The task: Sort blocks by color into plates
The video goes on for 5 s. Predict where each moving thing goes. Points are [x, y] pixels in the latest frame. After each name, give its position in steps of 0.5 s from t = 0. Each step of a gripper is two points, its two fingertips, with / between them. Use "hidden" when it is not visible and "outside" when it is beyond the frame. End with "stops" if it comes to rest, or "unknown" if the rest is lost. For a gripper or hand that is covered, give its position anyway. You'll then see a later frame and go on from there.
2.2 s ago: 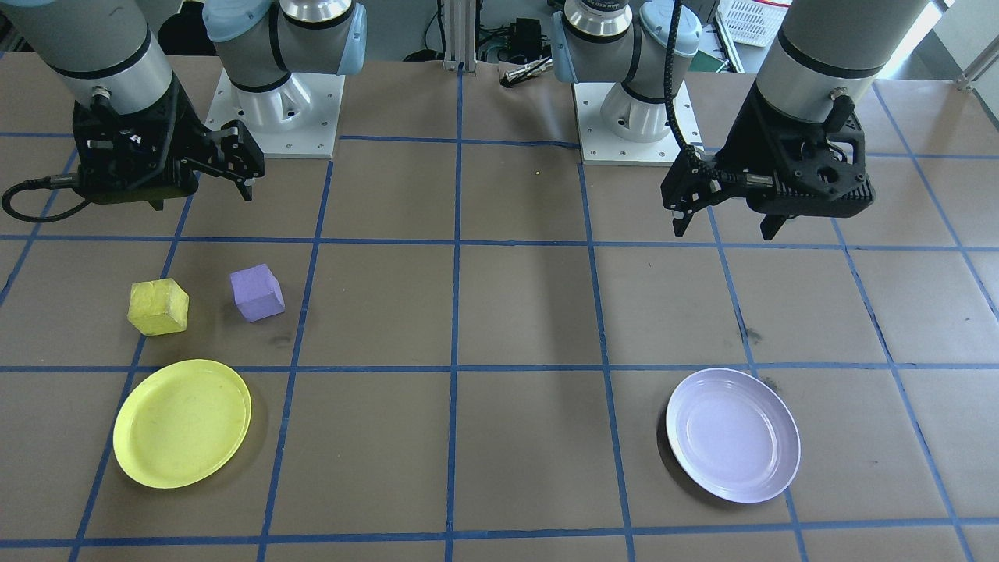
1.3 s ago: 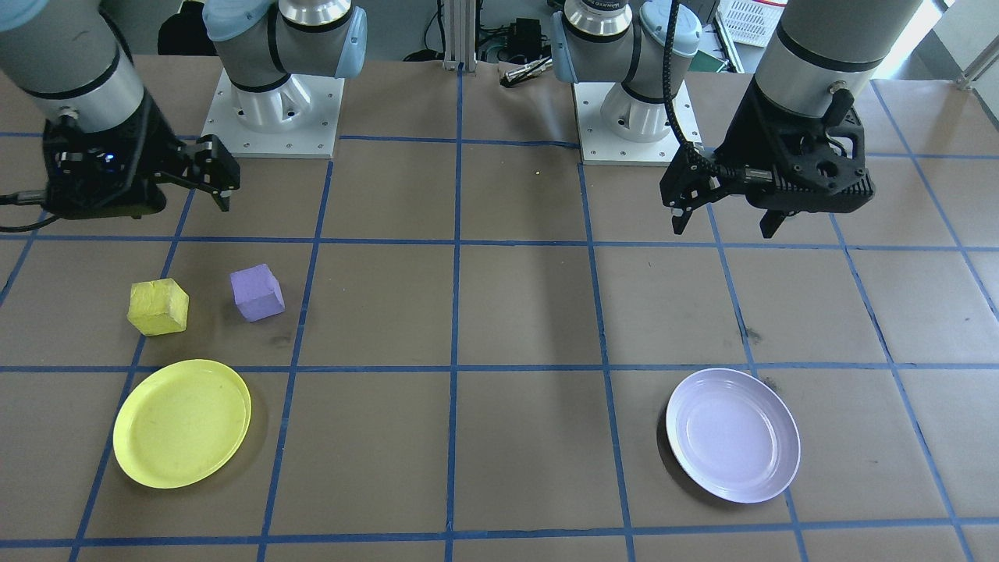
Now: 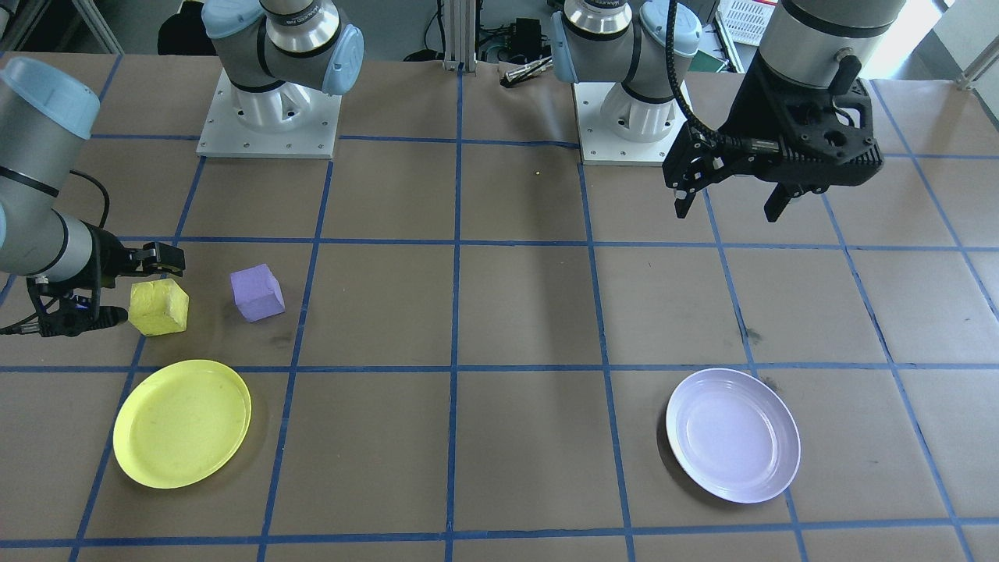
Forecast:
yellow block: [158, 306] [159, 305] [161, 304] [162, 304] [159, 329] [156, 354] [165, 370] [176, 385] [186, 398] stops
robot's left gripper: [767, 216]/[683, 213] [766, 215]/[682, 211] [769, 208]/[684, 204] [737, 187]/[656, 184] [732, 172]/[652, 171] [733, 171]/[654, 171] [730, 177]/[651, 177] [718, 184]/[640, 182] [727, 201]/[646, 197] [748, 199]/[663, 197] [752, 200]/[668, 199]
robot's right gripper: [178, 270]/[116, 281] [176, 299]/[115, 308] [167, 308]/[155, 310] [159, 301]/[159, 301] [118, 294]/[118, 294] [150, 338]/[150, 338] [202, 379]/[138, 394] [204, 379]/[139, 393] [220, 314]/[158, 331] [264, 272]/[209, 295] [276, 272]/[224, 297]

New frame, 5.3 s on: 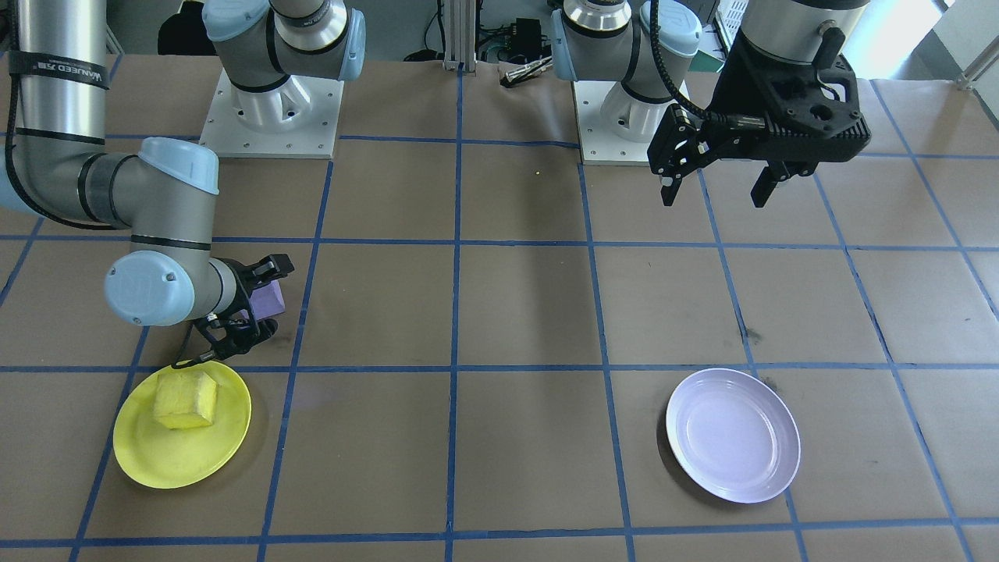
purple block: [259, 295] [281, 287] [302, 280] [366, 279] [460, 286] [501, 314] [537, 338] stops
robot's left gripper: [754, 201]/[670, 200] [756, 203]/[672, 200] [759, 203]/[673, 200] [760, 204]/[674, 200] [786, 206]/[700, 202] [798, 206]/[713, 202] [797, 207]/[712, 202] [792, 210]/[707, 204] [687, 256]/[608, 236] [595, 316]/[527, 289] [580, 326]/[520, 303]
robot's right gripper: [268, 280]/[251, 289] [265, 283]/[265, 283] [281, 270]/[281, 270] [374, 254]/[374, 254] [463, 270]/[463, 270] [530, 285]/[482, 287] [538, 290]/[482, 290] [510, 298]/[451, 300] [394, 299]/[329, 313] [310, 239]/[238, 256] [298, 199]/[220, 207]

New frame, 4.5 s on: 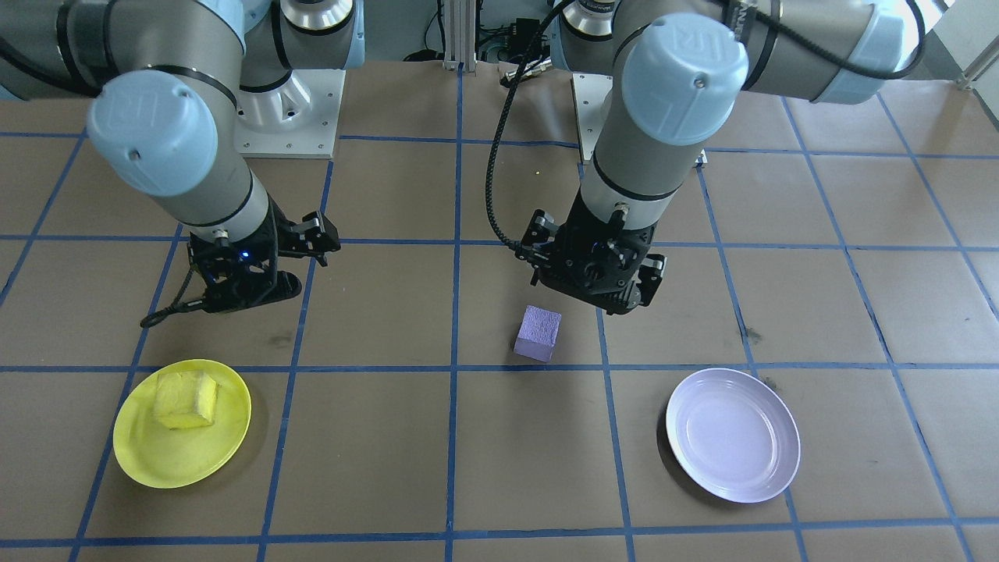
purple block: [537, 334] [537, 334] [537, 334] [537, 334] [537, 334] [538, 335] [541, 338] [594, 363] [677, 402] [727, 429] [729, 440]
robot's left gripper: [592, 317]/[525, 290] [579, 327]/[520, 304] [573, 334]/[515, 321] [570, 332]/[513, 320] [571, 329]/[516, 318] [561, 335]/[520, 328] [546, 346]/[536, 344] [568, 340]/[561, 339] [673, 383]/[663, 382] [748, 440]/[739, 440] [792, 442]/[735, 442]
robot's right gripper: [308, 235]/[236, 251] [298, 198]/[219, 206] [294, 188]/[214, 191] [291, 192]/[212, 193] [288, 192]/[208, 193] [287, 193]/[207, 193] [287, 193]/[207, 193] [283, 193]/[203, 192] stops

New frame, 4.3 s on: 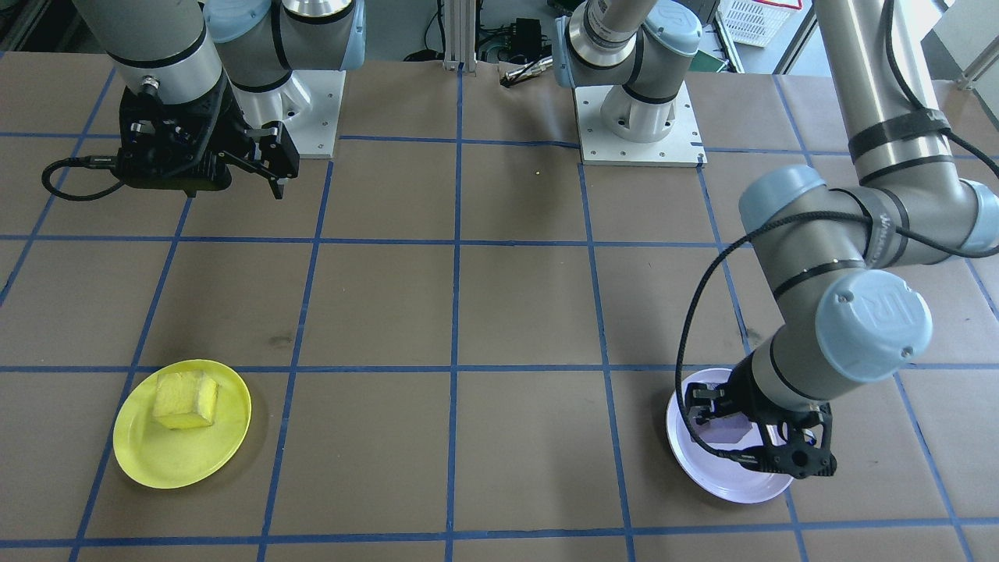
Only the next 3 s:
purple block: [726, 425] [728, 435] [730, 446] [732, 456] stops
robot's left gripper: [724, 423]/[715, 423] [776, 443]/[745, 443] [794, 442]/[731, 443] [812, 416]/[745, 417] [793, 357]/[716, 357] [724, 250]/[636, 250] [717, 235]/[630, 234]

